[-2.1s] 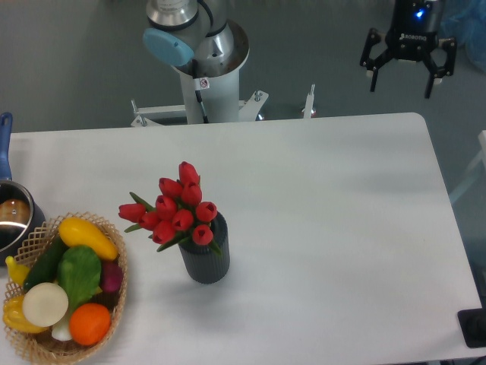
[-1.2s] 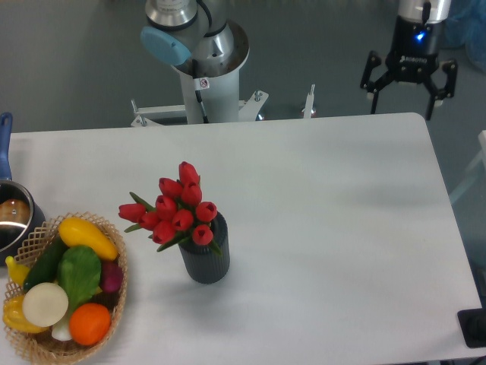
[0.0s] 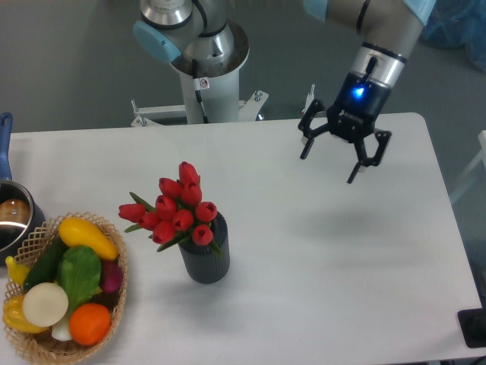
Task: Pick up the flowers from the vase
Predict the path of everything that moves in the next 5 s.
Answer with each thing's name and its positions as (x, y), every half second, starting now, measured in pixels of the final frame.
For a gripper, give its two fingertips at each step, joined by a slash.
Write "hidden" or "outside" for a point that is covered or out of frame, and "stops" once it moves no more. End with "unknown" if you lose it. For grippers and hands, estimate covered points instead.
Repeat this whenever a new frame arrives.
gripper: (348, 182)/(304, 160) (312, 198)/(272, 172) (274, 213)/(240, 183) (247, 218)/(215, 184) (233, 218)/(201, 183) (222, 223)/(192, 188) (215, 225)/(186, 188) (212, 230)/(184, 193) (203, 236)/(176, 199) (197, 236)/(171, 198) (194, 234)/(174, 205)

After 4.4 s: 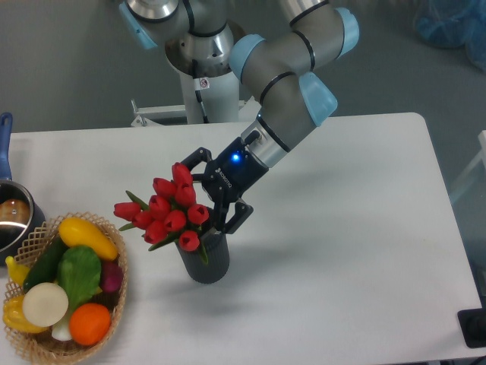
bouquet of red tulips: (169, 214) (170, 215) (170, 217) (175, 215) (176, 211) (176, 201) (176, 189) (171, 173) (169, 152) (185, 135) (232, 121)
gripper: (197, 236)/(172, 198) (194, 235)/(173, 204) (193, 232)/(177, 209) (195, 228)/(186, 215) (195, 225)/(185, 212) (194, 220)/(182, 206) (196, 209)/(184, 194) (192, 192)/(178, 177) (180, 171)/(166, 156) (200, 153)/(184, 138) (239, 144)/(221, 130)

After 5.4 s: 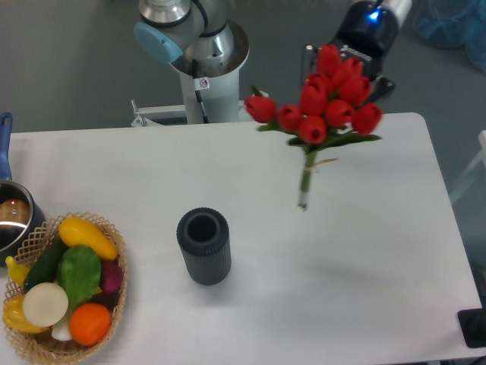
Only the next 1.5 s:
bouquet of red tulips: (322, 113) (387, 123) (399, 137) (405, 145)
gripper: (328, 128)/(307, 118) (396, 136)/(376, 130) (412, 152)/(392, 147) unknown

